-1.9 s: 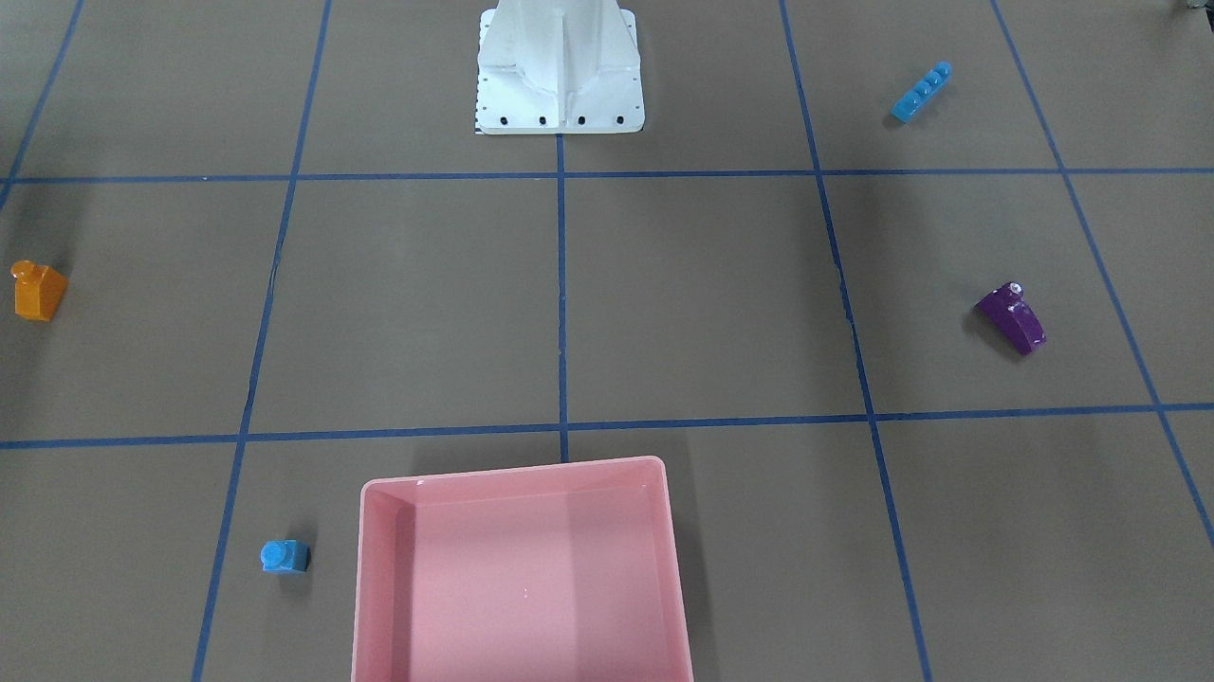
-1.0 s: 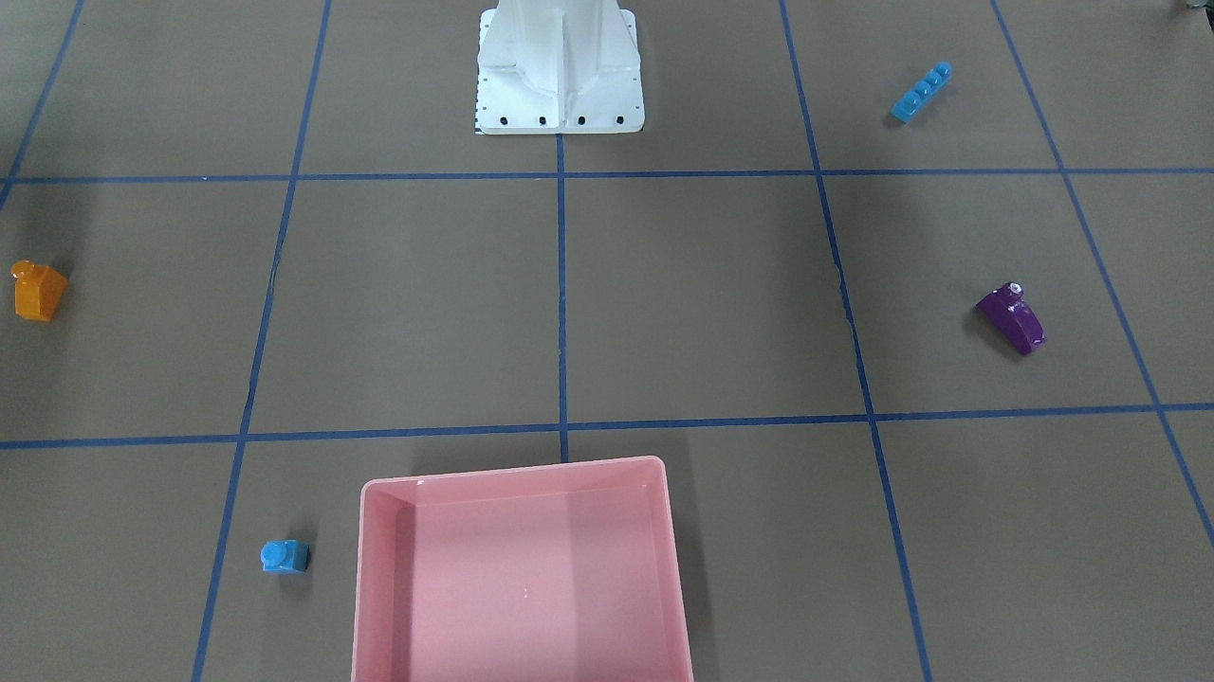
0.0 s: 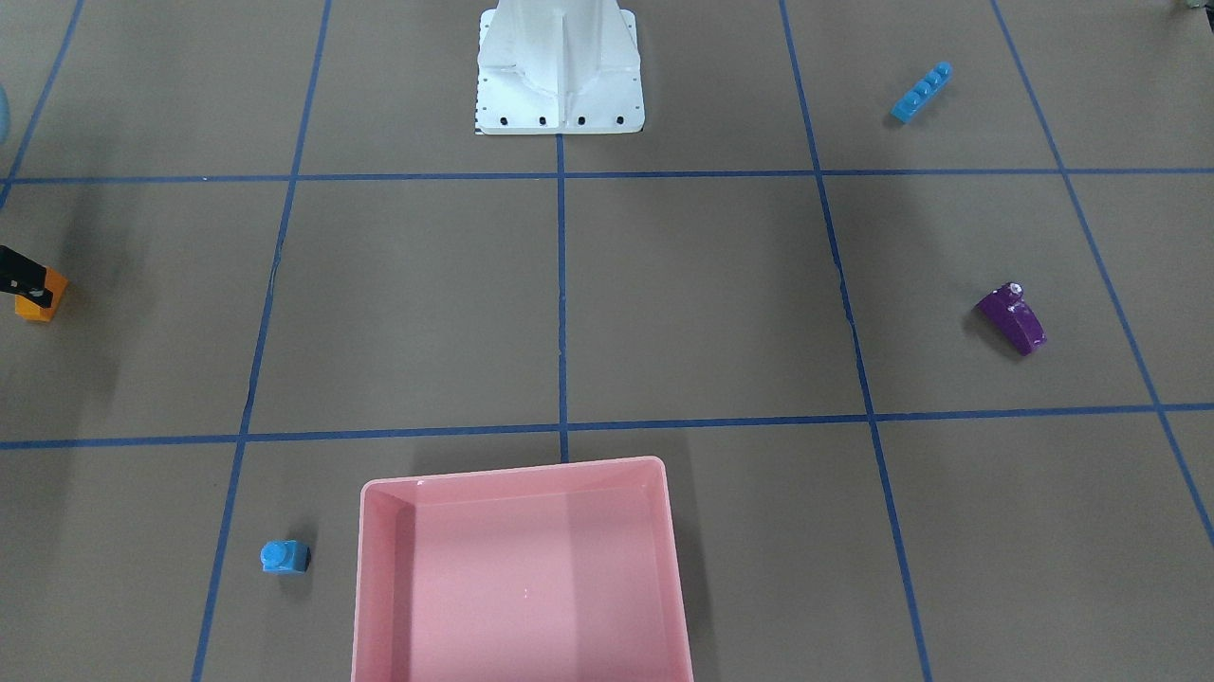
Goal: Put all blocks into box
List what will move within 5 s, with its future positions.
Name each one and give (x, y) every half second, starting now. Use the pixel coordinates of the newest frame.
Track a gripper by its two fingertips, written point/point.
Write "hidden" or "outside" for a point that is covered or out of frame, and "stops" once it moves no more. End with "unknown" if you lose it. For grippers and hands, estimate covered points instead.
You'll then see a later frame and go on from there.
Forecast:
orange block: (38, 292) (40, 292) (43, 292) (45, 292) (17, 282) (11, 310) (73, 373) (181, 444) (270, 505) (360, 565) (408, 588)
purple block: (1011, 318) (1011, 318) (1011, 318) (1011, 318) (1011, 318) (1011, 318) (1011, 318) (1010, 315) (1006, 294) (1001, 272) (974, 266)
robot's left gripper: outside outside outside outside/(1208, 246) (1170, 257)/(1108, 263) (1124, 287)/(1067, 304) (1086, 327)/(1033, 347) (1060, 323)/(1007, 342) (1033, 318)/(990, 334) (1012, 278)/(992, 285) (989, 271)/(969, 278)
robot's right gripper: (51, 299)/outside (73, 288)/(1, 293) (67, 283)/(7, 286) (68, 282)/(43, 284) (36, 264)/(9, 267) (21, 299)/outside (88, 371)/(49, 377) (225, 423)/(182, 430) (314, 488)/(271, 497) (383, 535)/(342, 546) (473, 580)/(437, 590)

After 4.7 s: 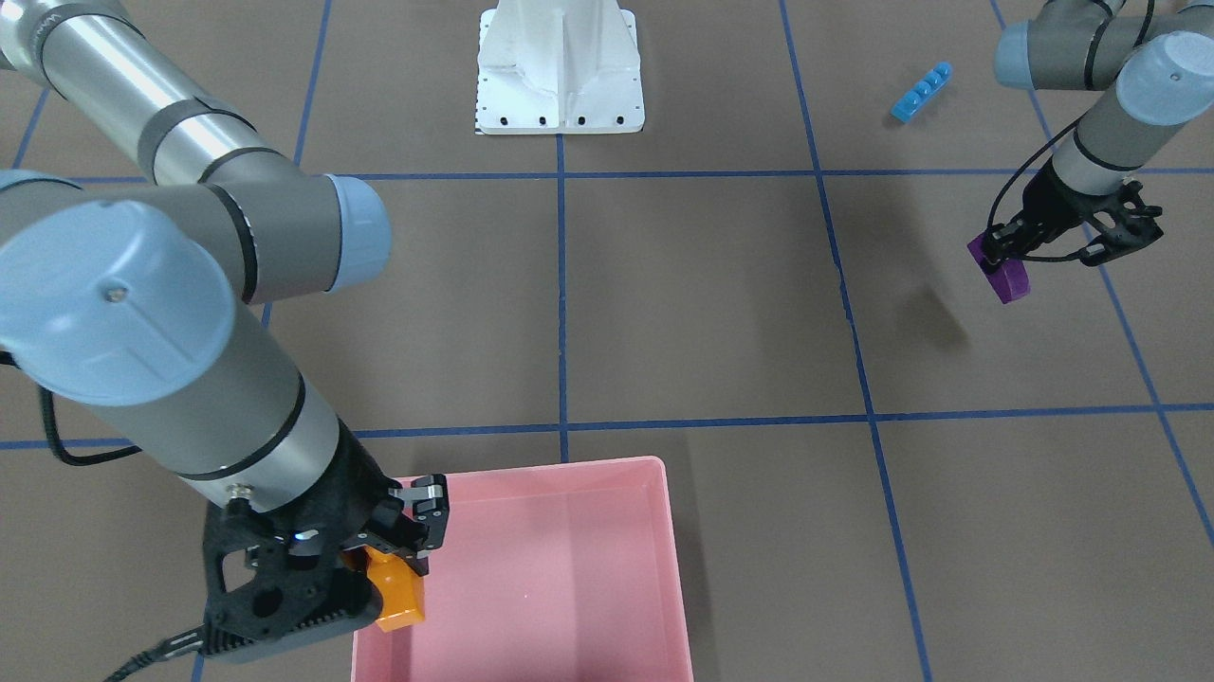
orange block: (389, 585) (418, 589) (447, 593) (476, 597) stops
purple block: (1000, 265) (961, 267) (923, 269) (885, 271) (786, 369) (686, 469) (586, 569) (566, 584) (549, 596) (541, 602) (541, 602)
small blue block: hidden hidden hidden (285, 557) (285, 557) (285, 557) (285, 557) (282, 557) (280, 557) (264, 568) (253, 586)
robot's left gripper: (1007, 265)/(987, 272) (977, 282)/(956, 289) (926, 284)/(901, 292) (829, 284)/(801, 293) (669, 423)/(639, 437) (588, 509)/(557, 525) (585, 549)/(555, 563) (577, 545)/(548, 559) (571, 548)/(539, 563) (583, 526)/(505, 559) (593, 489)/(508, 523)
robot's right gripper: (416, 559)/(376, 571) (481, 580)/(447, 590) (489, 579)/(439, 592) (444, 594)/(349, 617) (304, 557)/(201, 583) (271, 520)/(178, 545) (280, 512)/(194, 536) (303, 526)/(223, 554) (311, 534)/(239, 559) (283, 552)/(252, 562) (257, 566)/(224, 577)

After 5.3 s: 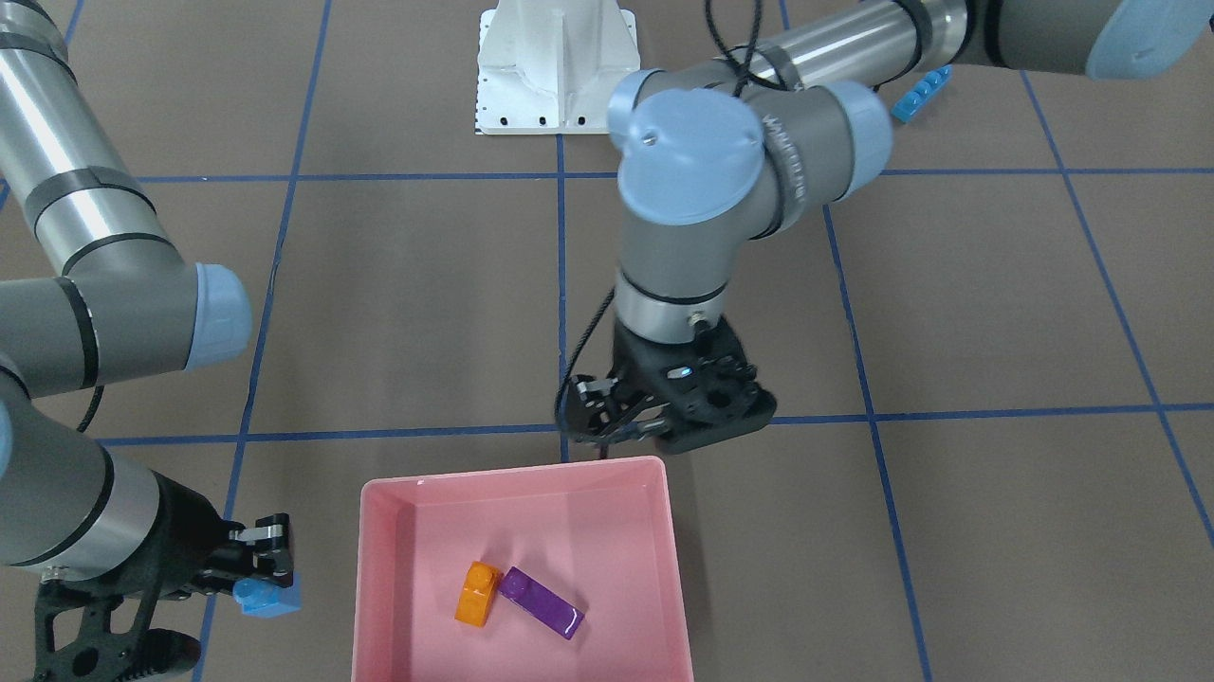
small blue block: (266, 595) (353, 598) (440, 602) (492, 650) (511, 667) stops
robot's left gripper: (709, 416)/(624, 437) (916, 285)/(839, 287) (1001, 181)/(926, 179) (999, 127)/(932, 117) (974, 107)/(913, 95) (961, 105)/(904, 94) (961, 102)/(906, 88) (960, 93)/(906, 78) (953, 94)/(901, 79) (940, 101)/(893, 87) (924, 95)/(905, 89)
robot's right gripper: (298, 574)/(262, 583) (397, 594)/(359, 601) (470, 593)/(435, 599) (497, 583)/(441, 590) (497, 537)/(403, 544) (409, 427)/(310, 432) (310, 324)/(208, 329) (228, 287)/(122, 296) (130, 253)/(22, 266) (40, 222)/outside outside

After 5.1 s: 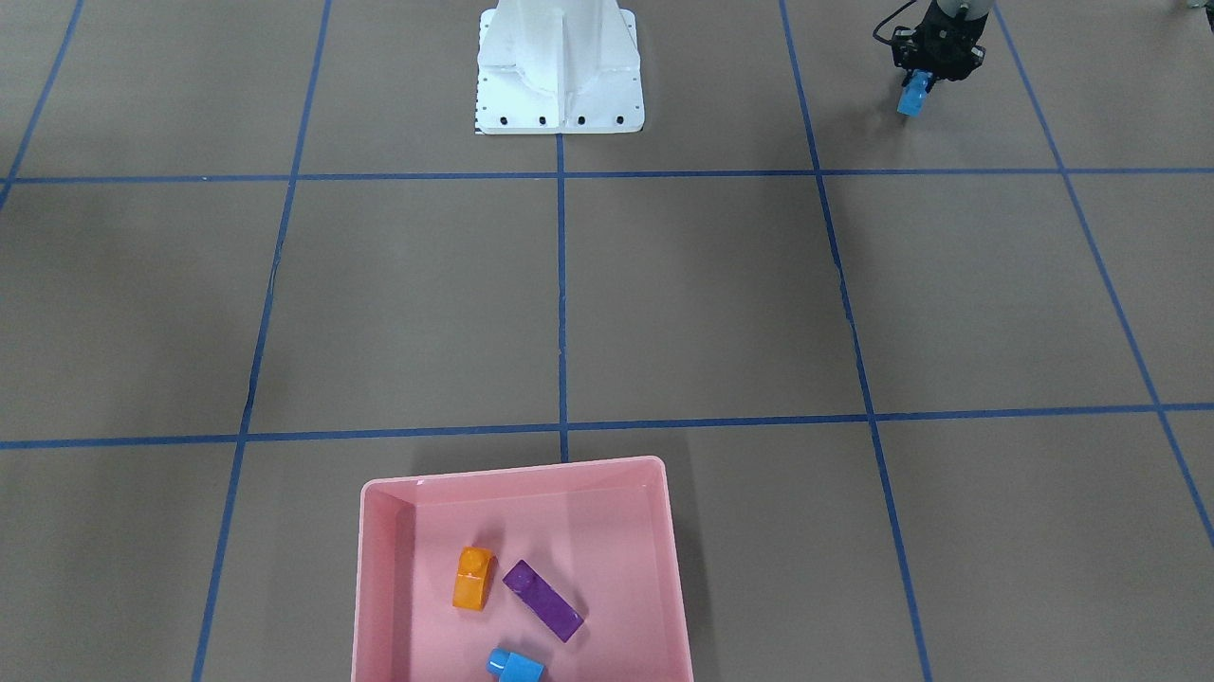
long blue block: (914, 89) (899, 91) (883, 92) (868, 146) (854, 212) (841, 275) (831, 332) (794, 413) (717, 527) (649, 570) (626, 576)
robot's left gripper: (924, 92)/(905, 87) (919, 67)/(899, 62) (895, 85)/(876, 79) (868, 157)/(845, 151) (857, 250)/(831, 245) (875, 296)/(848, 293) (863, 322)/(834, 319) (821, 424)/(789, 424) (746, 543)/(713, 546) (642, 578)/(609, 583) (609, 571)/(565, 576)

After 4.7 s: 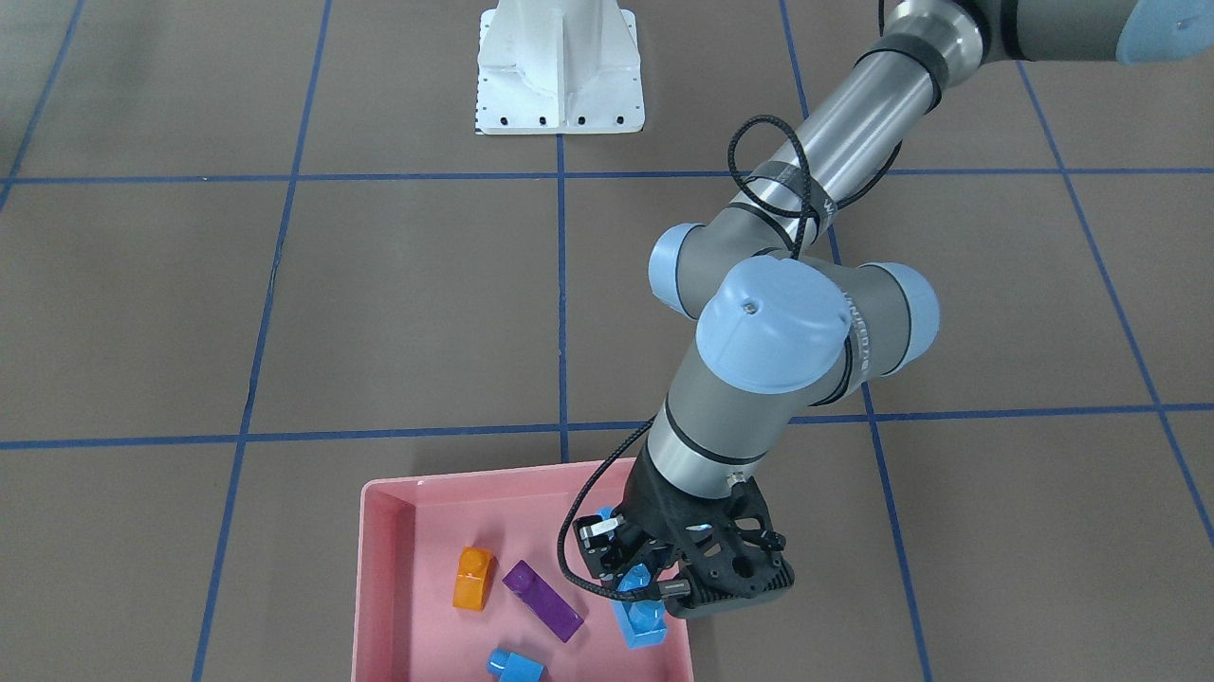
green block: hidden hidden hidden hidden hidden (358, 551) (382, 559) (412, 569) (433, 576) stops
robot's left gripper: (625, 582)/(593, 586) (612, 563)/(548, 569) (647, 528)/(554, 540) (852, 480)/(755, 482) (1083, 411)/(986, 400) (1176, 336)/(1082, 319) (1190, 309)/(1096, 293) outside/(1156, 289) outside outside outside
robot's right gripper: outside outside outside (59, 310)/(18, 315) (295, 461)/(258, 467) (392, 548)/(357, 558) (430, 562)/(380, 576) (401, 565)/(302, 596) (106, 508)/(5, 544) outside outside

